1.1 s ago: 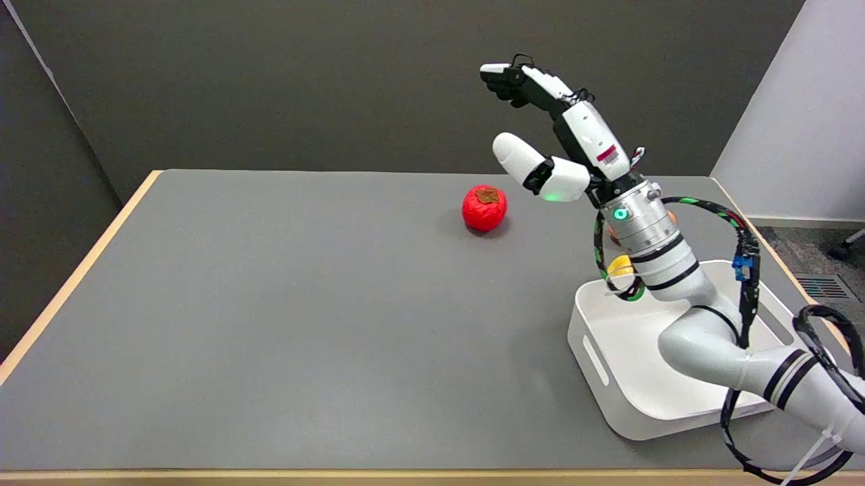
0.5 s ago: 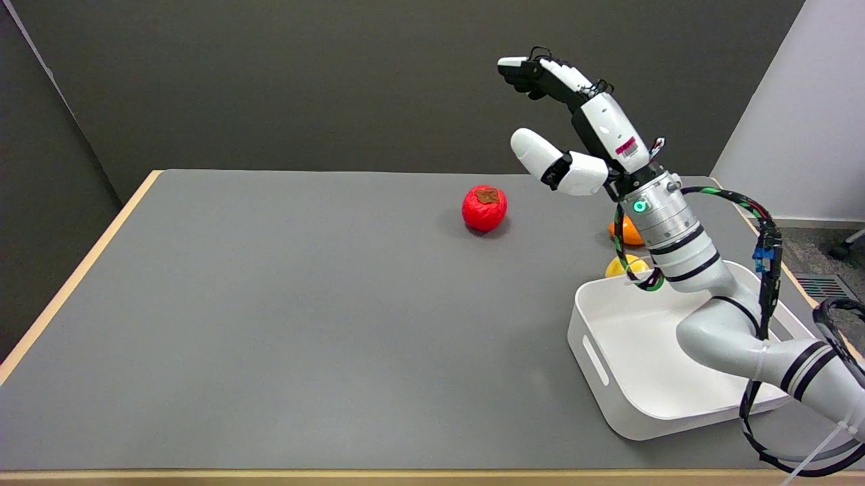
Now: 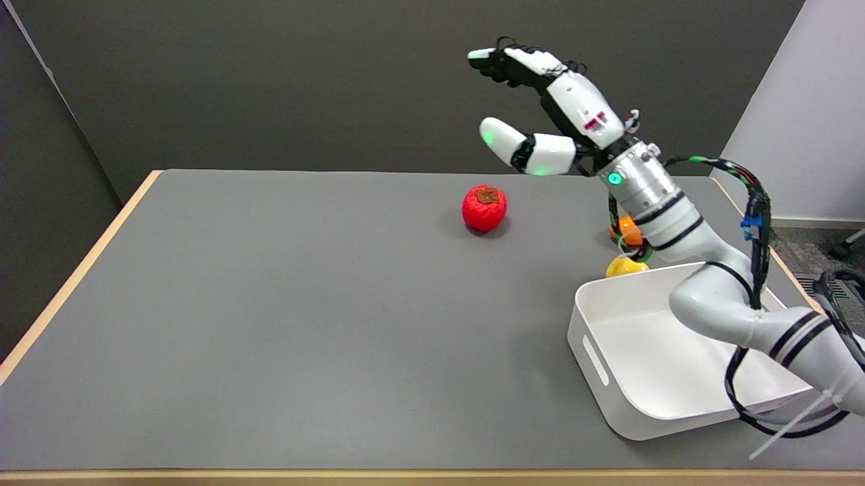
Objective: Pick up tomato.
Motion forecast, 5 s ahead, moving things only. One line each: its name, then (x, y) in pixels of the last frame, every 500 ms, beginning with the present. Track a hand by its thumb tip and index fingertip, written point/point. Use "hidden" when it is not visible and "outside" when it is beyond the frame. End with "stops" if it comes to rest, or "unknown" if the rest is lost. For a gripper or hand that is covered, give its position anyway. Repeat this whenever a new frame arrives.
five-fingered robot hand: (482, 124)/(469, 57) (453, 132)/(445, 78) (465, 157)/(463, 107) (471, 180)/(474, 134) (458, 195)/(461, 152) (450, 204)/(454, 162) (449, 212)/(453, 170) (449, 220)/(453, 178) (468, 234)/(454, 185) (474, 239)/(457, 198) (469, 251)/(469, 201)

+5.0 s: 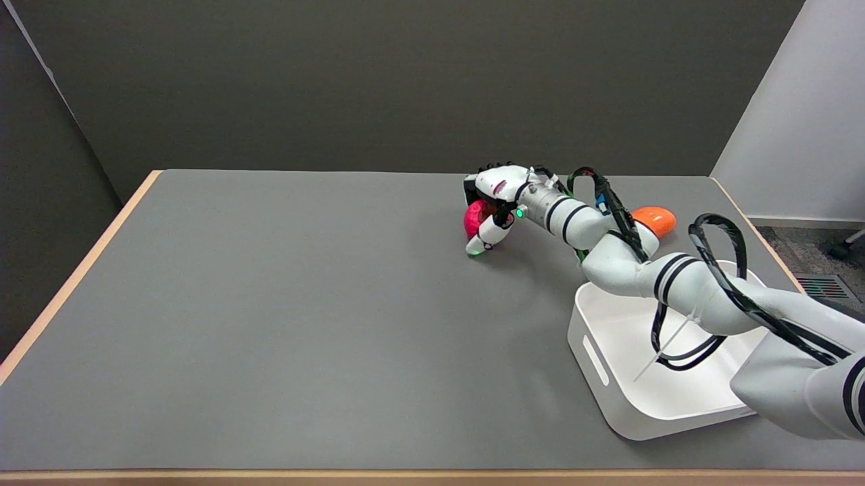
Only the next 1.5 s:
red tomato: (485, 217) (480, 185) (499, 137) (556, 117)
five-fingered robot hand: (469, 251)/(469, 201) (462, 219)/(462, 167) (478, 175)/(479, 117) (523, 157)/(528, 97)

